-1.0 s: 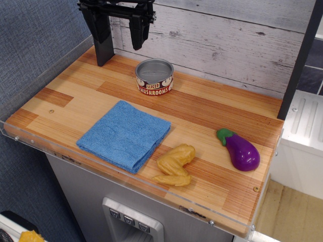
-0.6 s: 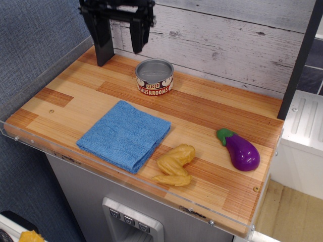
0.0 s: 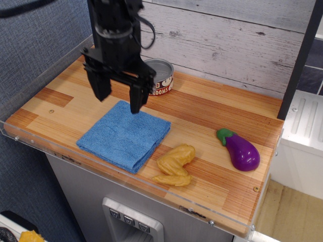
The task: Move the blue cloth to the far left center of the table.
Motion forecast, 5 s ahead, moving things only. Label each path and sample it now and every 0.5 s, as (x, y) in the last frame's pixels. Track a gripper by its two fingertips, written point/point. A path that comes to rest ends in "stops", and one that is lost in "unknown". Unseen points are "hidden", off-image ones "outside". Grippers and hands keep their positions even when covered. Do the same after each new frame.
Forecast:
blue folded cloth: (125, 136) (125, 136) (125, 136) (127, 135) (130, 132) (130, 132) (130, 132) (123, 127) (91, 108) (78, 99) (78, 92)
black robot gripper: (102, 100)/(135, 113) (113, 127)/(126, 133) (121, 143)/(126, 145) (123, 141)/(127, 143) (127, 134)/(129, 137) (128, 132)/(129, 136) (127, 134)/(128, 137) (119, 129)/(120, 133) (88, 112)/(90, 115) (75, 104)/(77, 106) (75, 97)/(78, 99)

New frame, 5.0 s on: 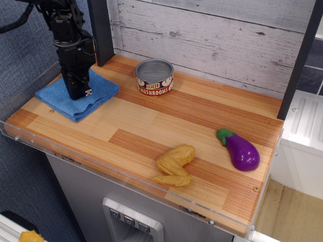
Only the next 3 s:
black robot gripper: (75, 97)/(78, 99) (75, 95)/(79, 97) (73, 86)/(82, 91) (64, 63)/(86, 78) (71, 58)/(98, 76) (127, 74)/(159, 94) (183, 89)/(219, 113)

